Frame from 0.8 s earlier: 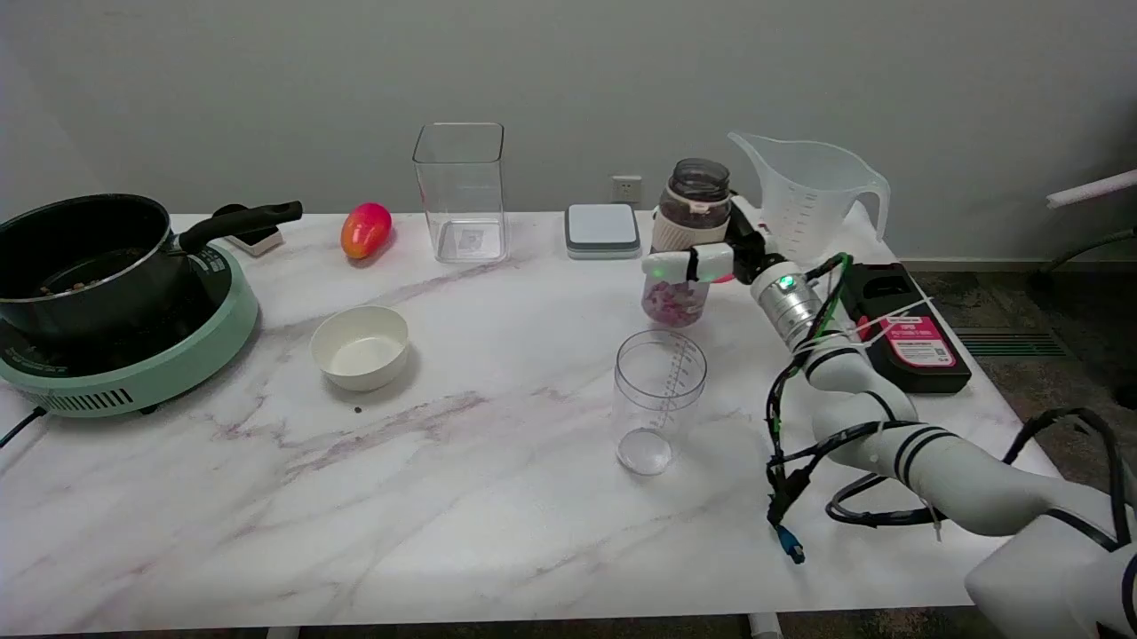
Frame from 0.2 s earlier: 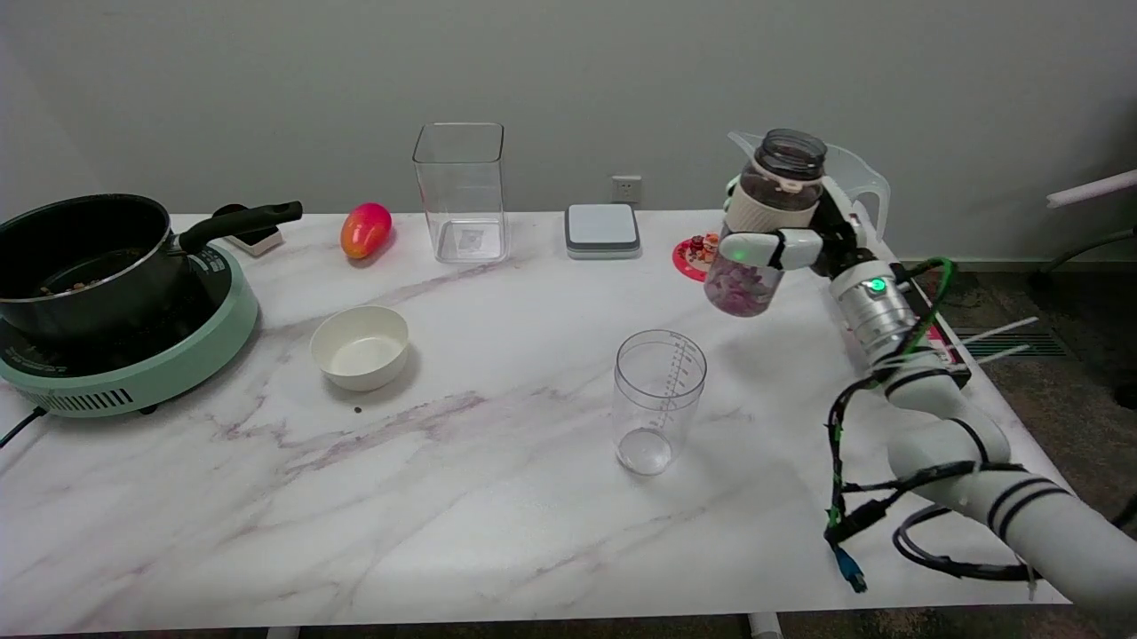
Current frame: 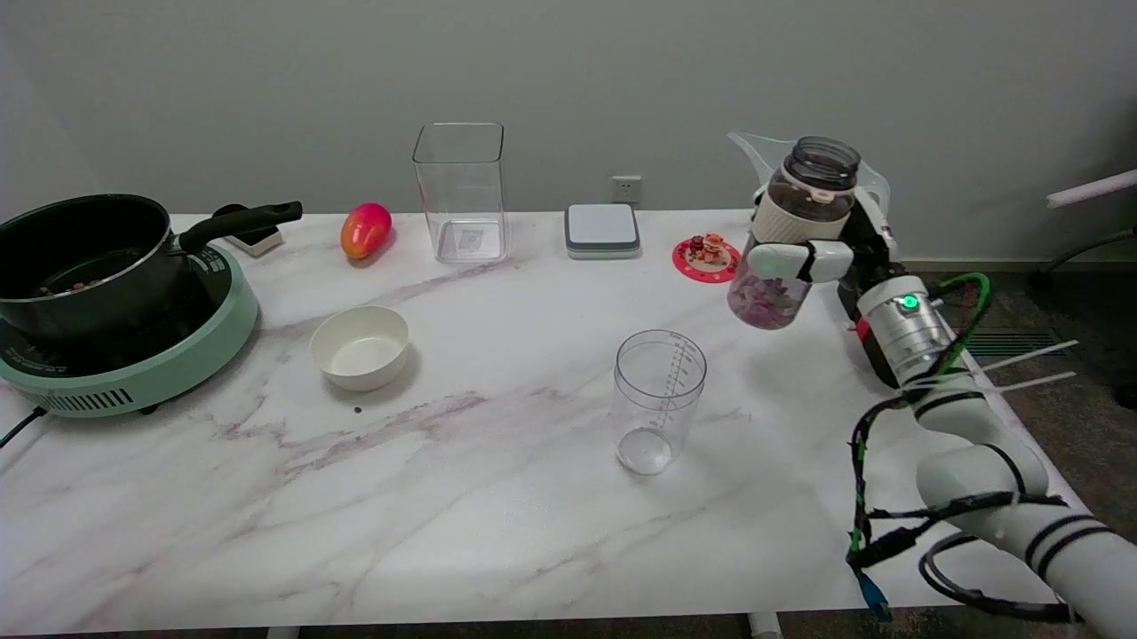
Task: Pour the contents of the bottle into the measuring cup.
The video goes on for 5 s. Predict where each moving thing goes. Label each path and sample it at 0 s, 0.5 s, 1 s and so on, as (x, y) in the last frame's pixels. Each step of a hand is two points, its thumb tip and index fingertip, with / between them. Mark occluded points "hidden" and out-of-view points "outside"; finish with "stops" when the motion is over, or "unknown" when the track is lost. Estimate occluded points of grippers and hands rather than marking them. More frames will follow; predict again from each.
clear bottle with beige sleeve: (794, 233) (844, 254) (841, 253) (829, 252) (815, 253) (807, 254) (798, 256) (790, 263) (781, 270) stops
pink and white candies: (766, 300) (823, 327) (839, 302) (851, 277) (852, 259) (845, 252) (835, 250) (818, 259) (801, 268) (781, 280) (759, 295)
right robot hand: (750, 259)/(760, 197) (785, 291)/(807, 211) (769, 319)/(808, 202) (757, 343)/(794, 191) (760, 351)/(768, 202) (765, 352)/(749, 216) (767, 353)/(736, 222) (764, 355)/(721, 229) (762, 358)/(706, 235) (763, 357)/(699, 241) (766, 355)/(696, 245)

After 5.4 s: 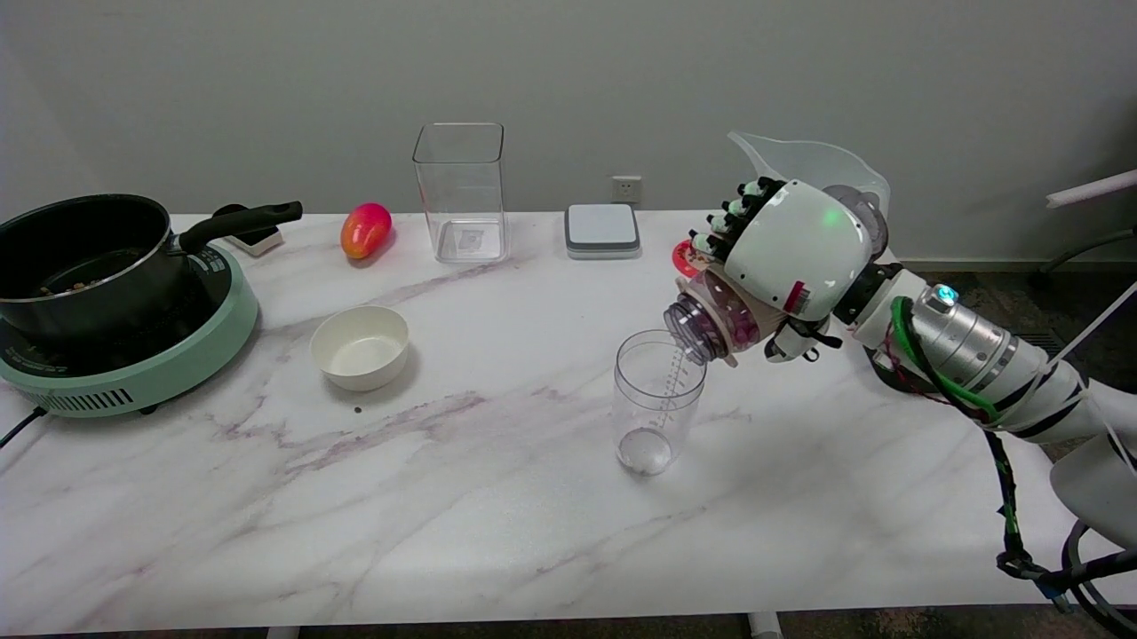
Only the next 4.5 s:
clear bottle with beige sleeve: (778, 270) (785, 265) (785, 263) (781, 268) (779, 268) (780, 256) (789, 238) (790, 241) stops
pink and white candies: (741, 307) (740, 306) (736, 307) (724, 321) (714, 332) (714, 328) (716, 312) (715, 320) (713, 327) (712, 332)
right robot hand: (769, 353)/(695, 249) (777, 344)/(700, 244) (778, 340)/(697, 242) (774, 343)/(691, 250) (773, 342)/(688, 253) (776, 330)/(689, 241) (784, 314)/(695, 224) (785, 318)/(695, 229) stops

